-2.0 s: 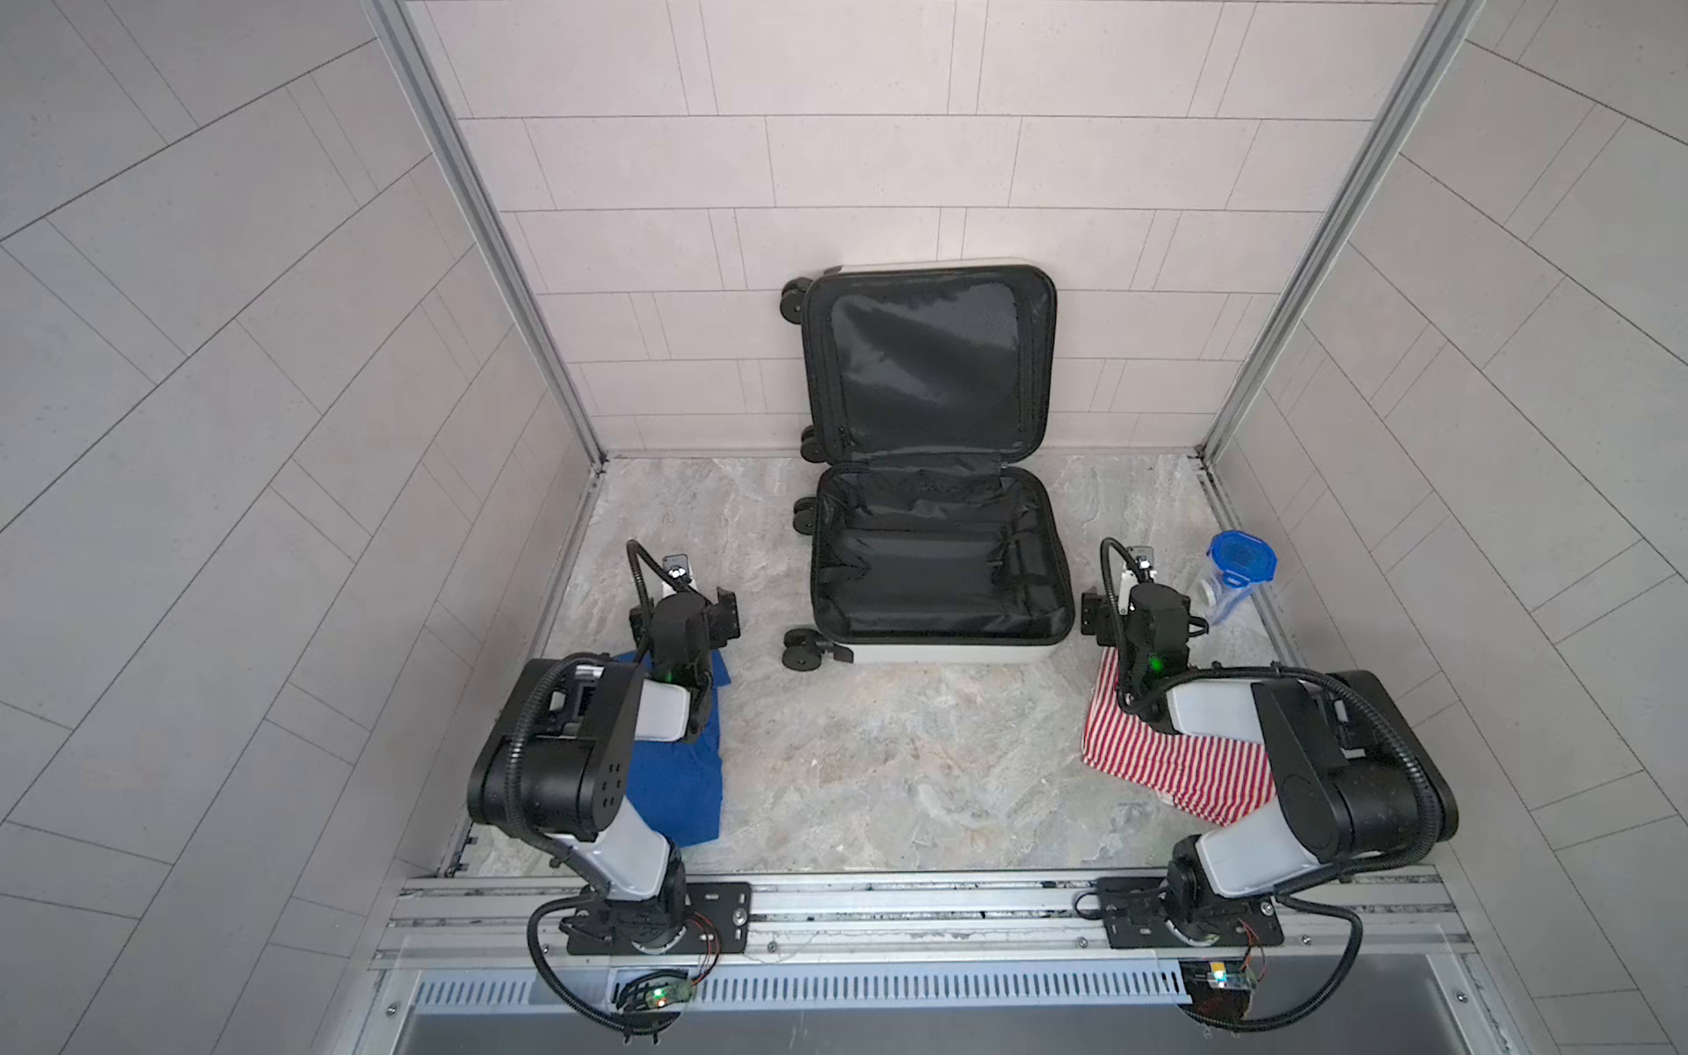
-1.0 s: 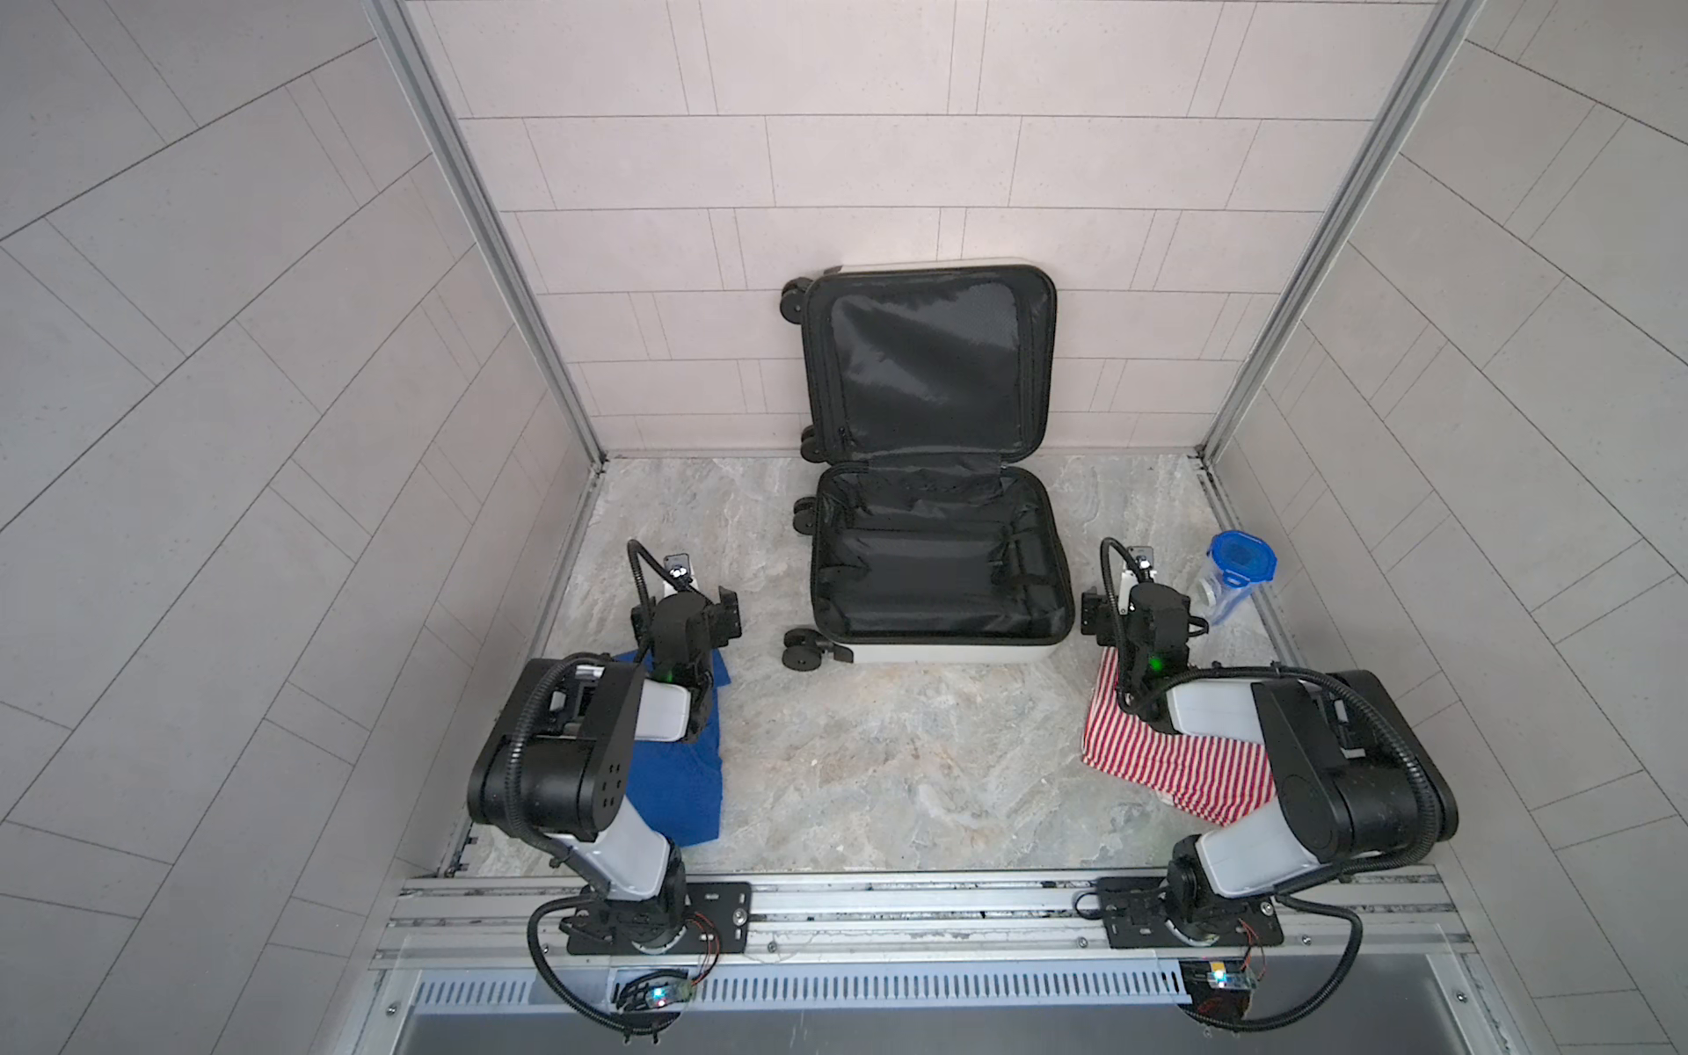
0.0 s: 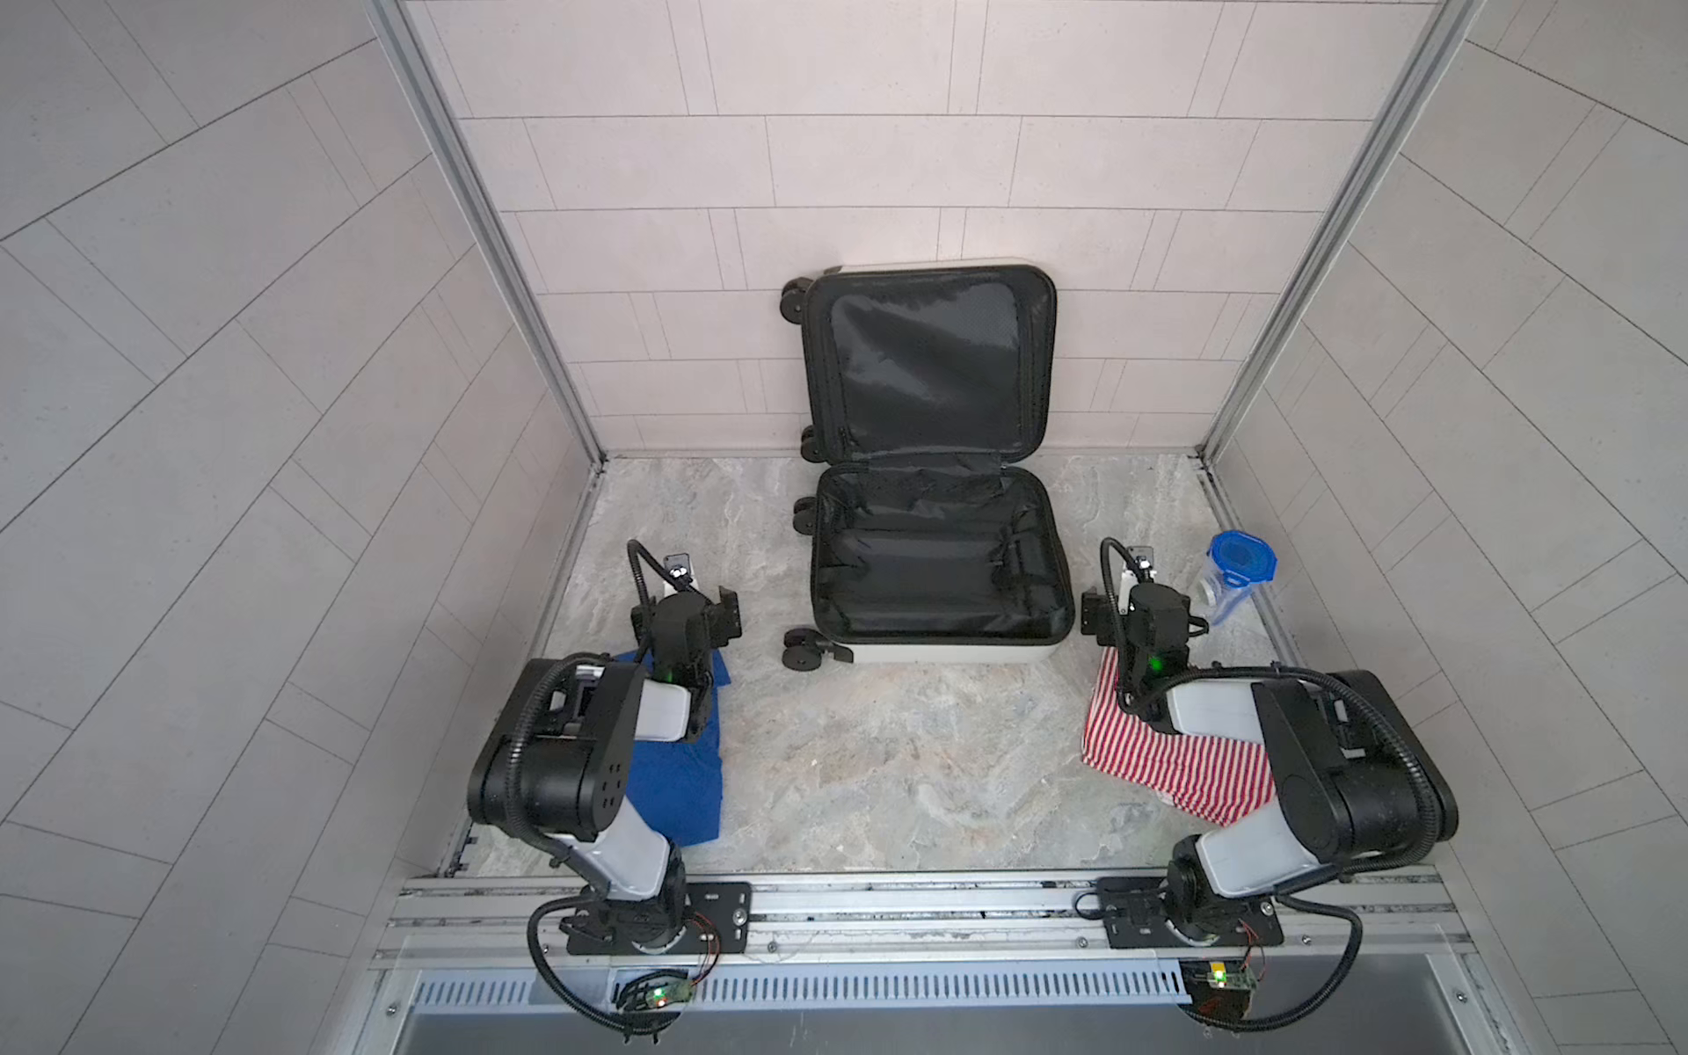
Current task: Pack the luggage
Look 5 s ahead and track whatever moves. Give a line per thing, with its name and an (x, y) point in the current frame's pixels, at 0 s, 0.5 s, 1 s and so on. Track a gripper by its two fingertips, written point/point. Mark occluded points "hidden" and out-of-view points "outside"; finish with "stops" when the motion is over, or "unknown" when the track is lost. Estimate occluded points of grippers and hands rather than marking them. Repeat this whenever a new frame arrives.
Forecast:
left gripper: (641, 609)/(728, 593) (641, 609)/(728, 593) (634, 605)/(723, 586) (596, 583)/(691, 549) (546, 546)/(641, 501) (651, 614)/(715, 587) (836, 662)/(856, 694) (870, 657)/(881, 694) stops
right gripper: (1089, 599)/(1195, 622) (1089, 599)/(1195, 622) (1092, 601)/(1202, 627) (1112, 579)/(1228, 614) (1163, 559)/(1308, 591) (1133, 654)/(1254, 652) (1091, 691)/(1122, 665) (1078, 693)/(1099, 668) (1074, 692)/(1089, 676) (1077, 701)/(1087, 689) (1063, 712)/(1071, 702)

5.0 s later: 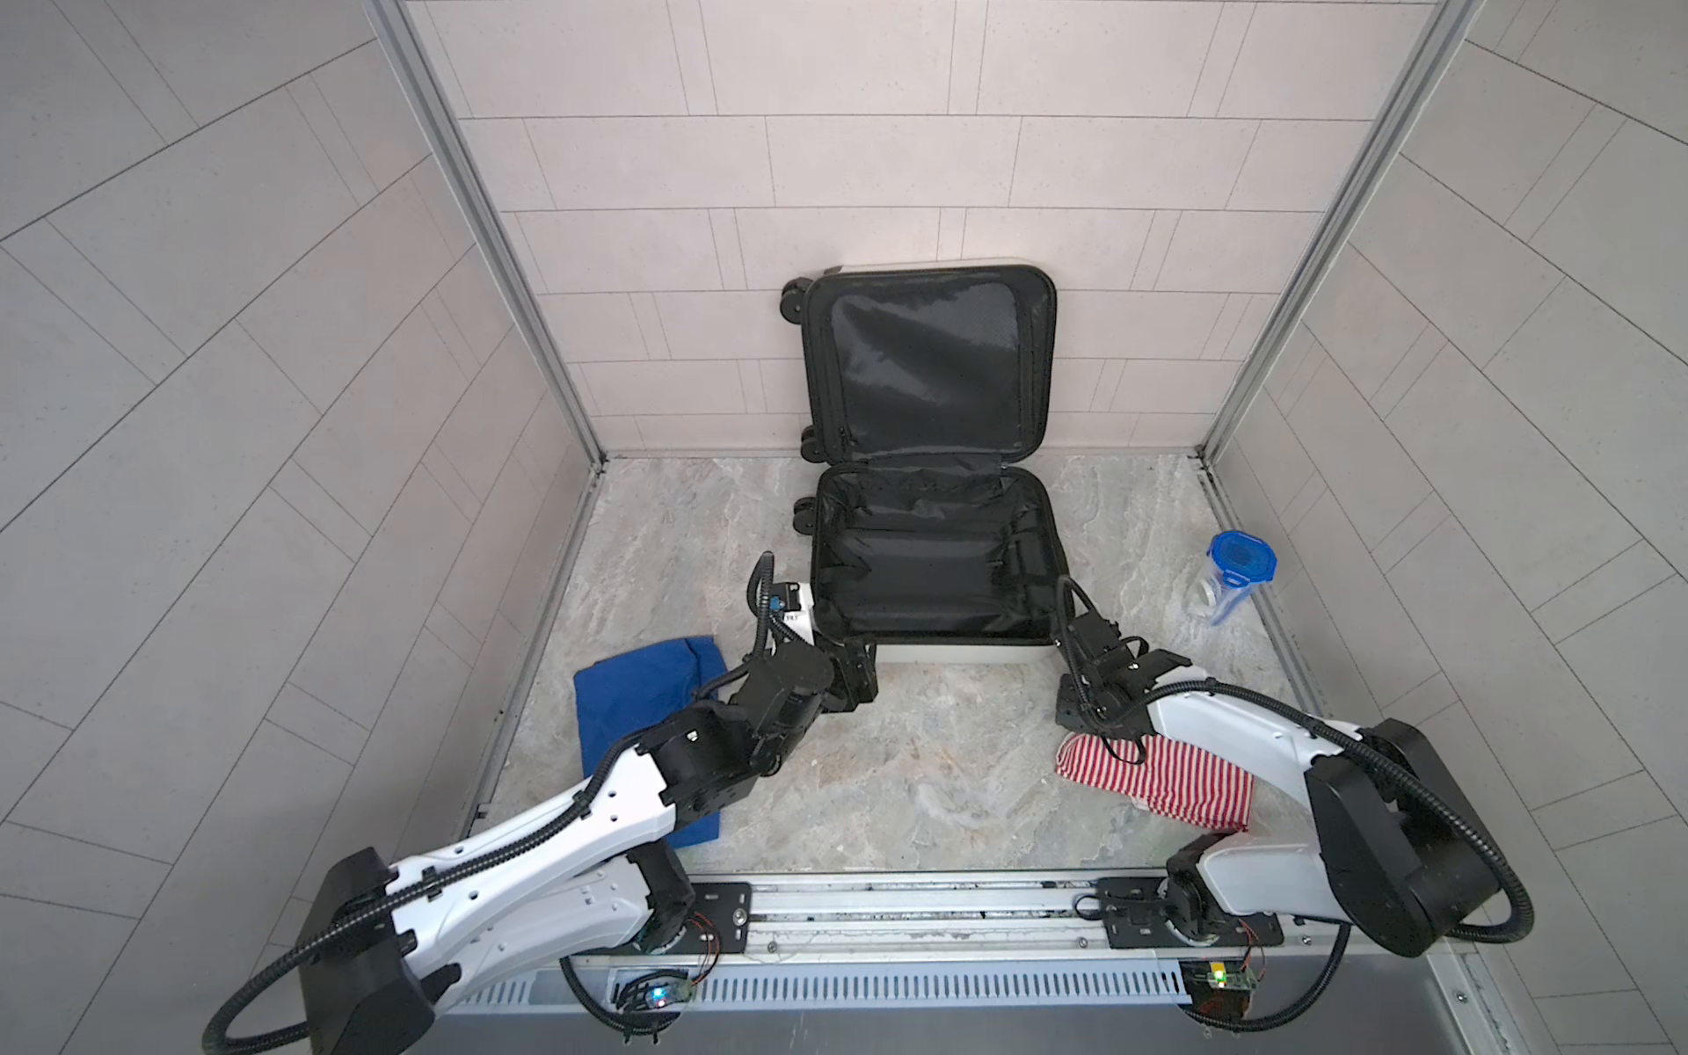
red and white striped shirt: (1160, 744) (1106, 745) (1029, 741) (952, 738) (952, 738) (952, 738) (952, 738) (952, 738) (952, 745) (942, 733) (920, 673)
left gripper: (860, 651)/(870, 691) (830, 640)/(846, 678) (797, 639)/(818, 659) (773, 656)/(791, 688) (812, 687)/(823, 716) (850, 701)/(858, 730) (874, 704)/(880, 733) (895, 706)/(896, 731) (889, 724)/(889, 735) (881, 712)/(881, 720) (865, 670)/(865, 678)
right gripper: (1063, 712)/(1071, 702) (1012, 733)/(1016, 720) (939, 747)/(938, 733) (858, 748)/(855, 731) (874, 737)/(867, 700) (1007, 719)/(1008, 682) (1030, 732)/(1039, 697) (1020, 732)/(1033, 704) (1020, 739)/(1025, 725) (1010, 723)/(1013, 715) (971, 641)/(971, 633)

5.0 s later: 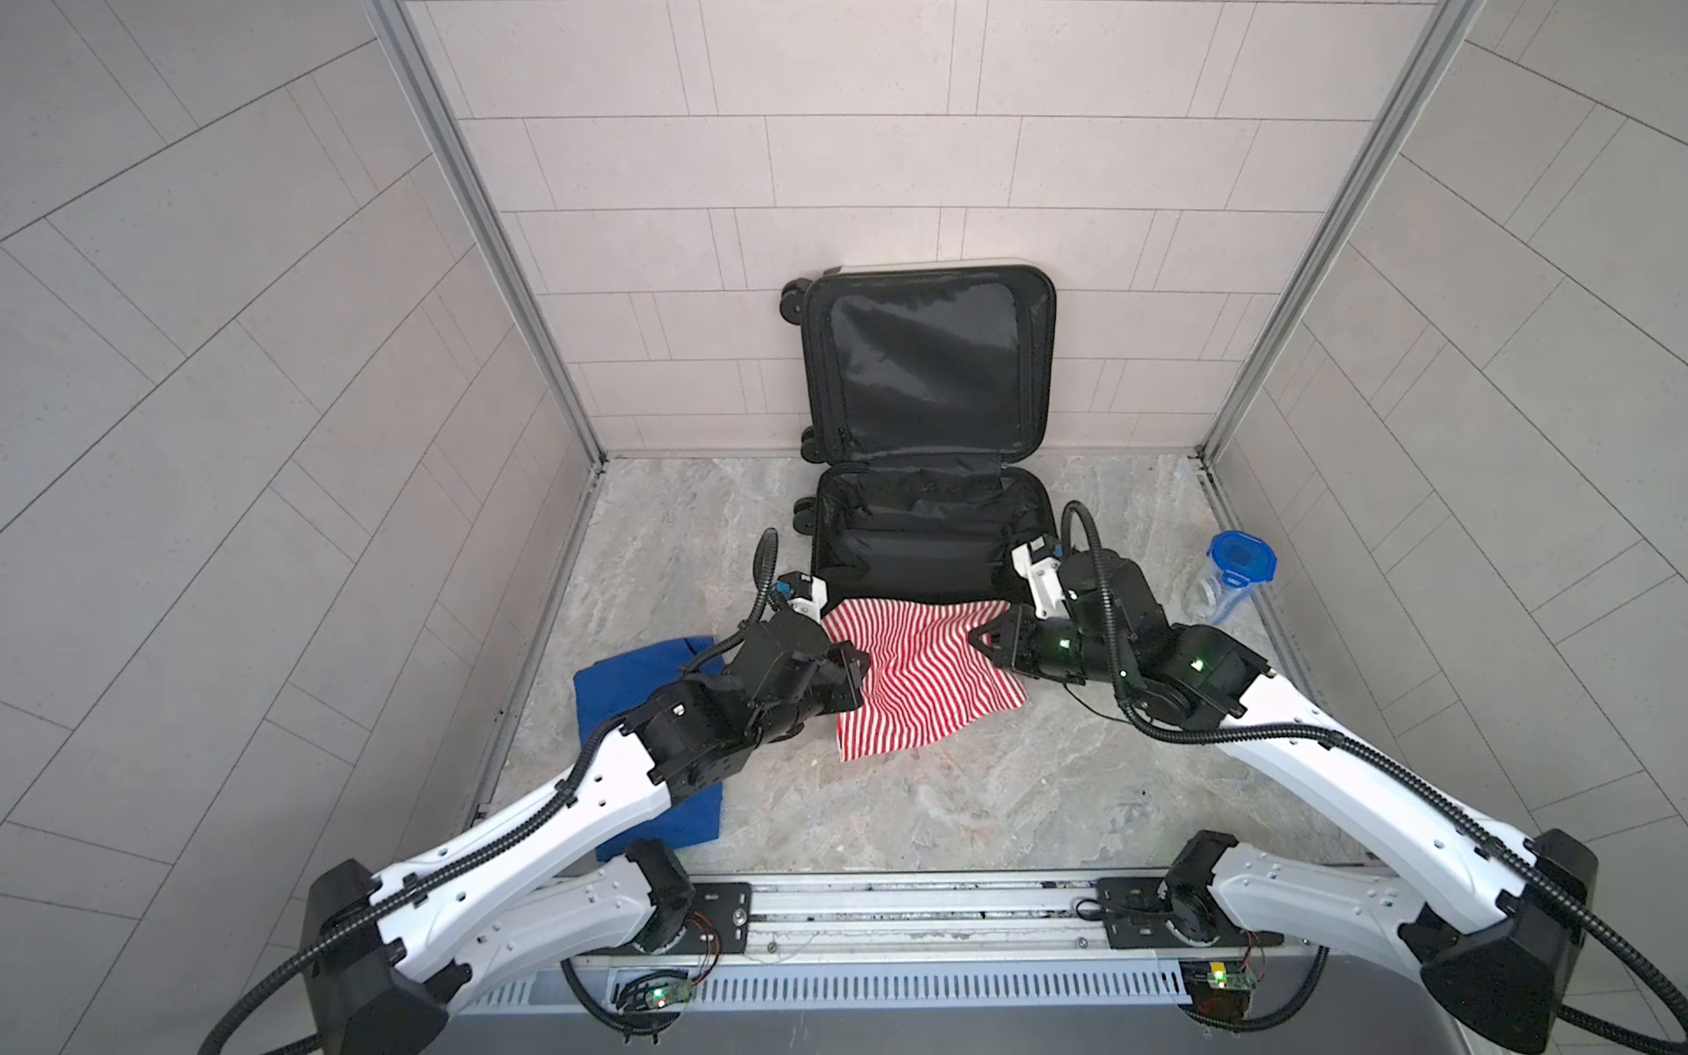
red and white striped shirt: (920, 673) (878, 580) (839, 509) (886, 549) (936, 551) (945, 567) stops
left gripper: (865, 670)/(865, 678) (836, 607)/(836, 615) (797, 522)/(797, 530) (847, 520)/(847, 527) (883, 522)/(883, 530) (869, 520)/(864, 540) (836, 512)/(831, 539) (791, 562)/(775, 592) (757, 666)/(729, 690) (747, 750)/(717, 775) (748, 770)/(727, 787)
right gripper: (971, 641)/(971, 633) (902, 538)/(902, 530) (873, 483)/(873, 475) (936, 535)/(936, 527) (997, 538)/(997, 530) (1010, 536)/(1014, 518) (1038, 521)/(1038, 491) (1011, 548)/(1009, 513) (956, 633)/(954, 598) (952, 696)/(941, 659) (948, 692)/(938, 655)

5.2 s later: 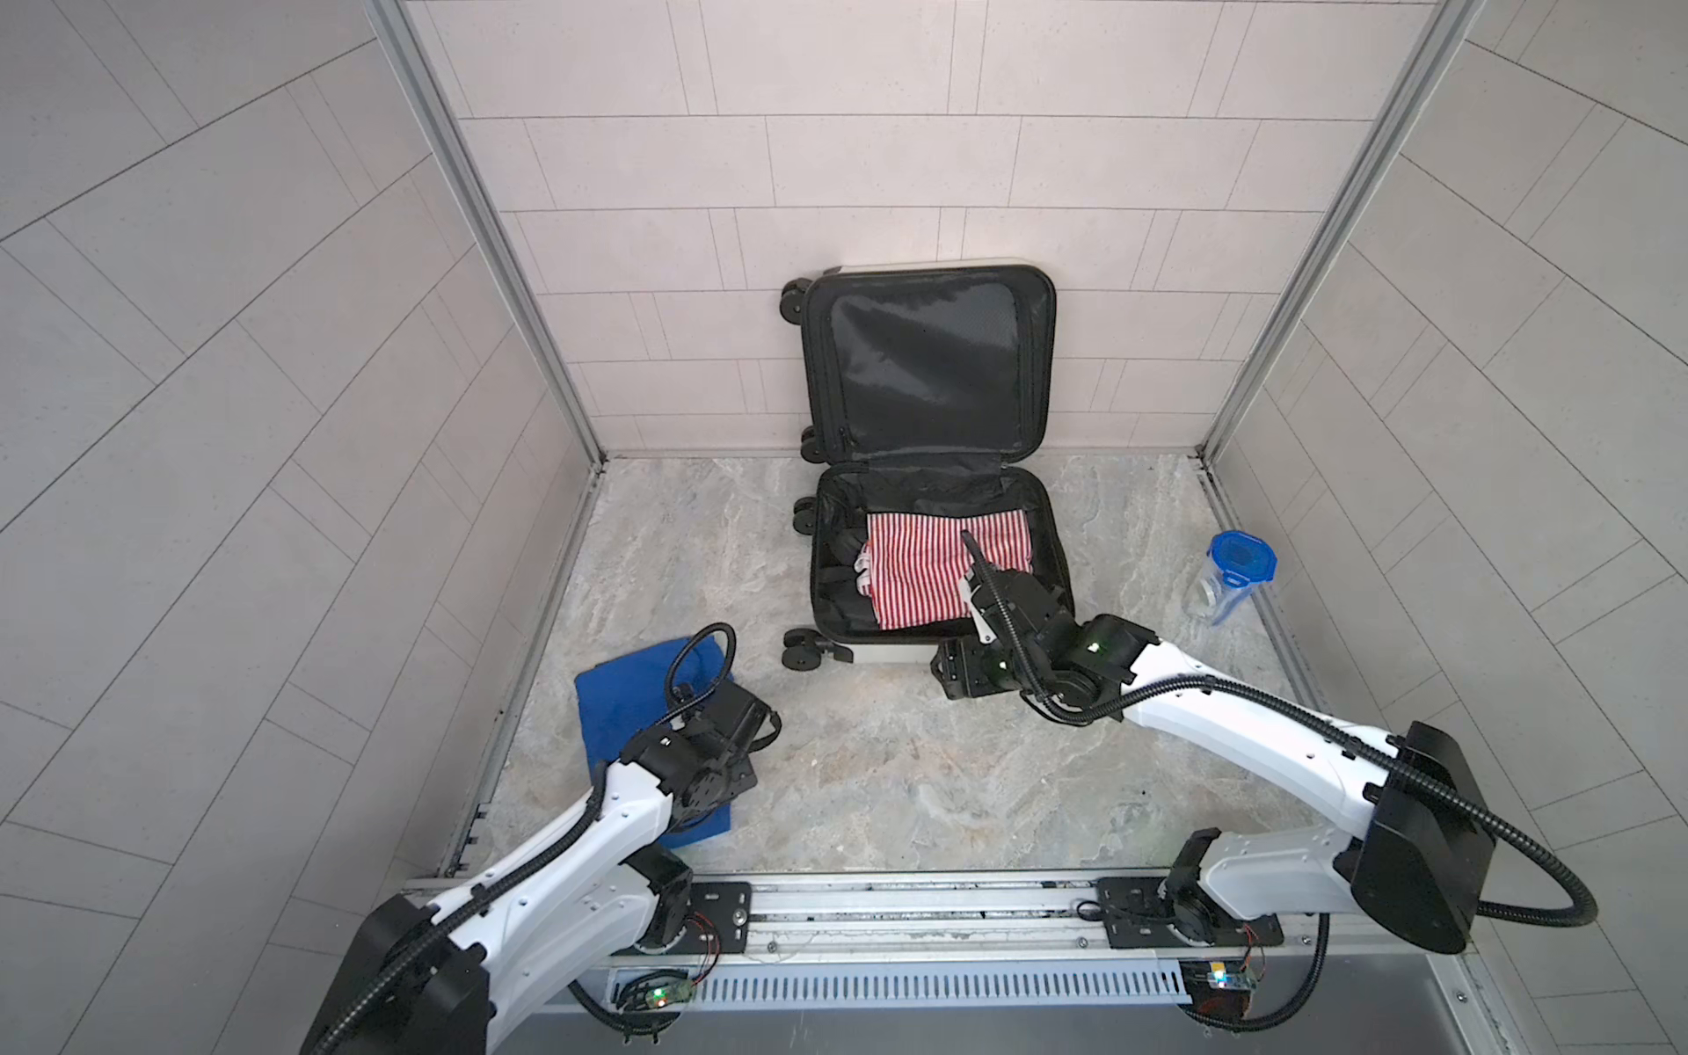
folded blue shirt: (657, 741) (724, 752) (812, 763) (915, 764) (956, 756) (965, 752) stops
left gripper: (749, 778)/(731, 791) (808, 777)/(796, 789) (889, 769)/(882, 780) (985, 748)/(982, 759) (1034, 715)/(1027, 735) (1013, 688)/(1001, 722) (927, 693)/(916, 732) (884, 716)/(876, 749) (891, 735)/(883, 761) (897, 740)/(891, 760) (906, 745)/(901, 760)
right gripper: (947, 691)/(936, 654) (955, 690)/(943, 652) (979, 683)/(969, 643) (1048, 679)/(1044, 637) (1085, 686)/(1085, 644) (1086, 697)/(1084, 656) (1060, 723)/(1061, 685) (1036, 756)/(1048, 723) (1029, 769)/(1043, 741) stops

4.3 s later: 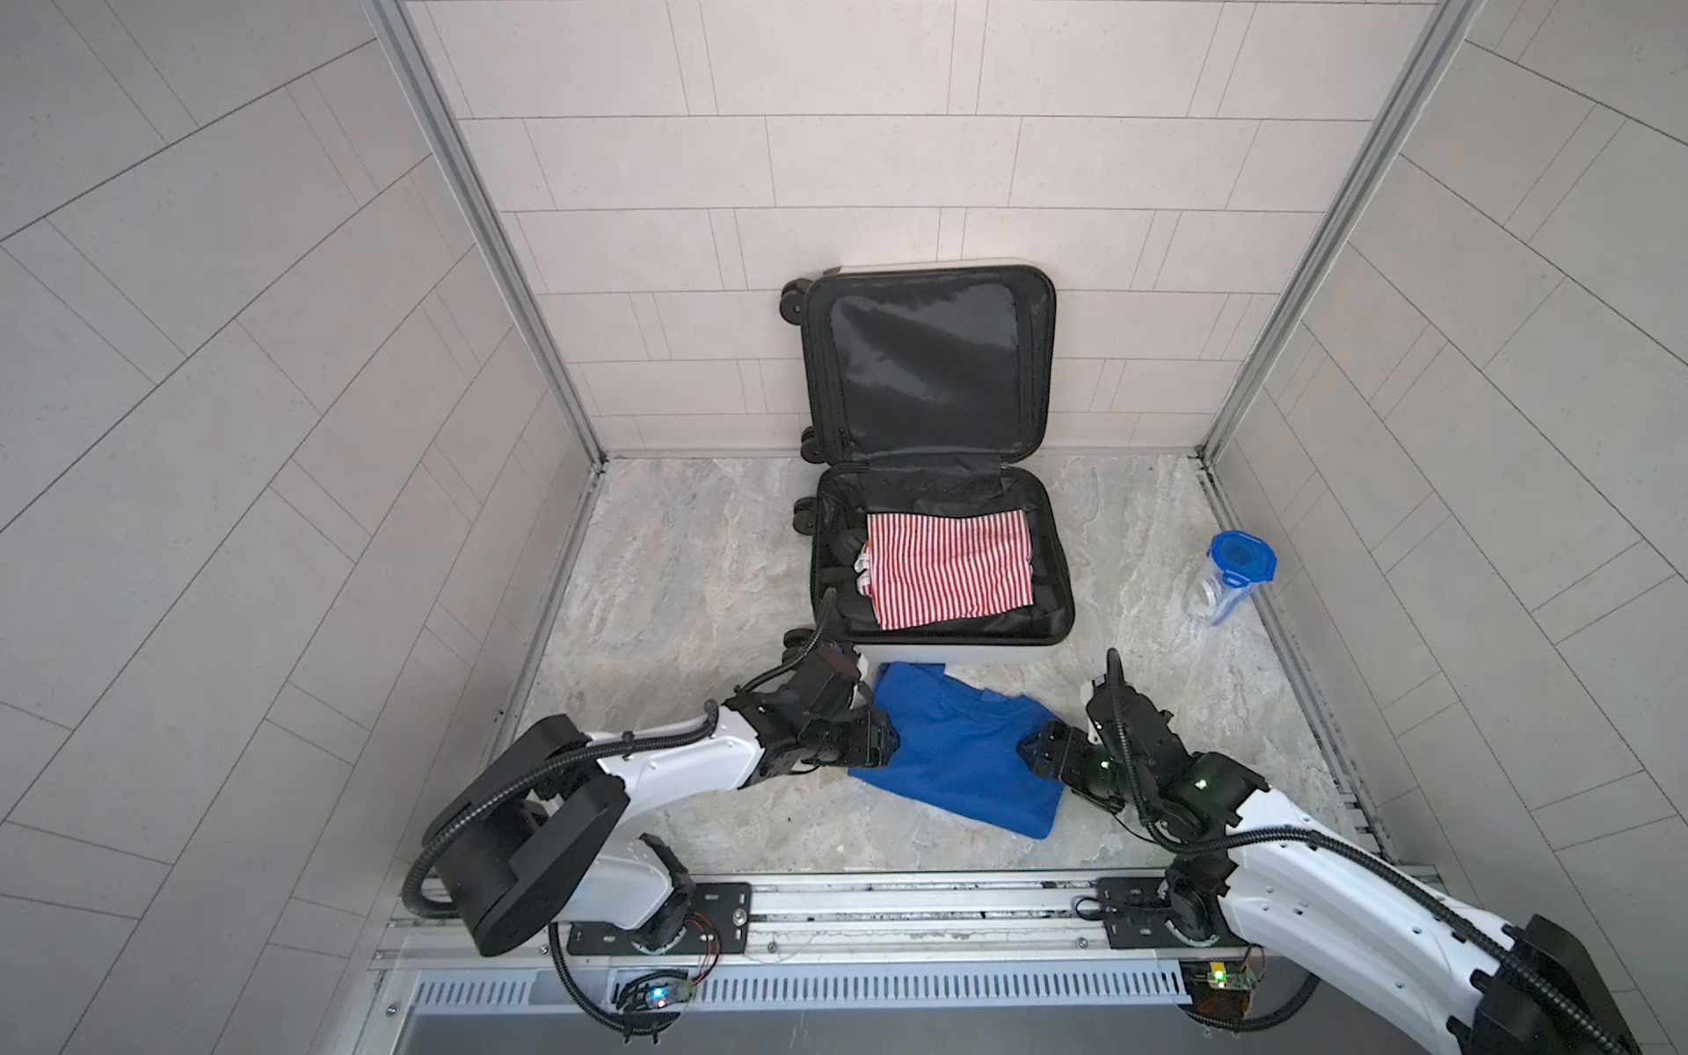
folded blue shirt: (965, 752) (971, 752) (977, 752) (986, 726) (994, 694) (978, 613) (970, 546) (961, 536) (951, 546) stops
left gripper: (894, 738)/(886, 760) (902, 743)/(897, 760) (911, 748)/(908, 760) (918, 730)/(916, 741) (926, 707)/(923, 717) (920, 639)/(917, 649) (918, 561)/(916, 572) (910, 541)/(907, 551) (902, 543)/(900, 553) (895, 548)/(892, 559) (879, 526)/(874, 549)
right gripper: (1023, 760)/(1039, 736) (1030, 760)/(1040, 742) (1038, 760)/(1042, 748) (1040, 727)/(1042, 716) (1042, 686)/(1042, 675) (1023, 603)/(1023, 592) (1015, 536)/(1015, 525) (1001, 523)/(1001, 513) (994, 532)/(995, 521) (994, 538)/(997, 527) (1007, 521)/(1007, 498)

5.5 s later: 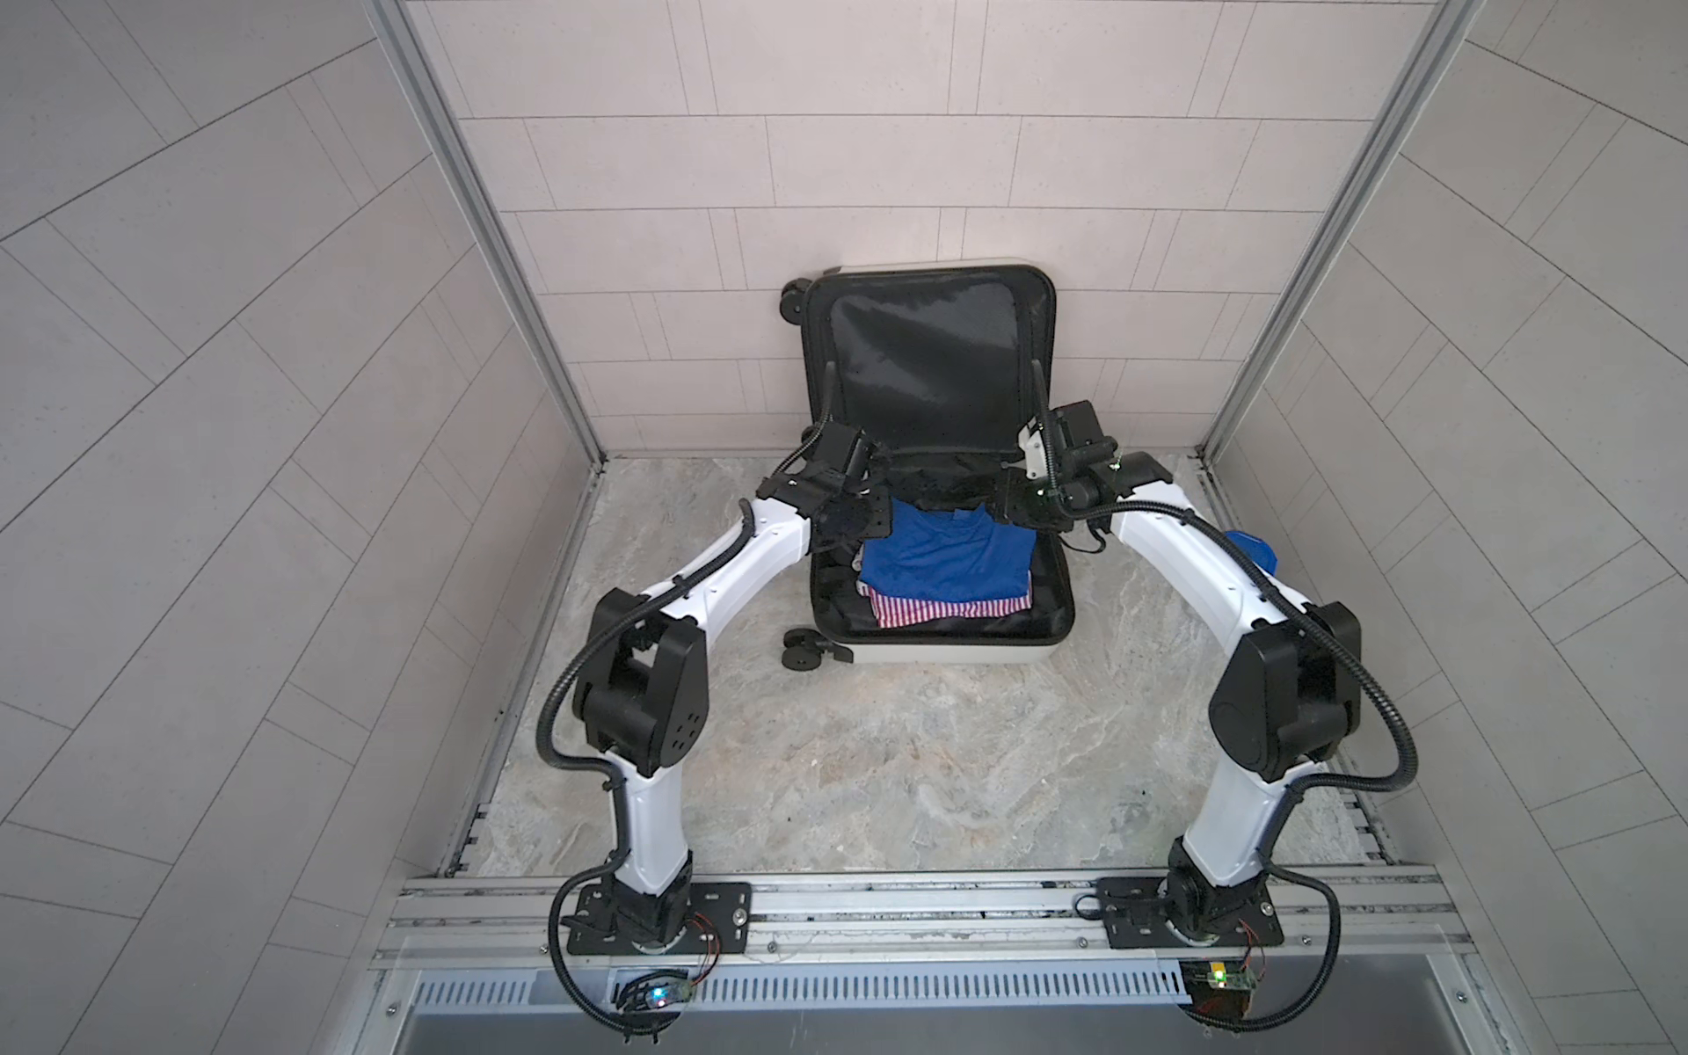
left gripper: (886, 509)/(881, 535) (892, 531)/(887, 555) (889, 517)/(884, 542) (874, 496)/(869, 527) (874, 520)/(863, 557) (997, 635)/(984, 672) stops
right gripper: (997, 512)/(1000, 485) (989, 539)/(992, 515) (1013, 520)/(1016, 491) (1102, 513)/(1110, 475) (1199, 555)/(1221, 515) (1225, 565)/(1246, 525) (1205, 530)/(1223, 494) (1201, 536)/(1219, 500) (1196, 541)/(1215, 506) stops

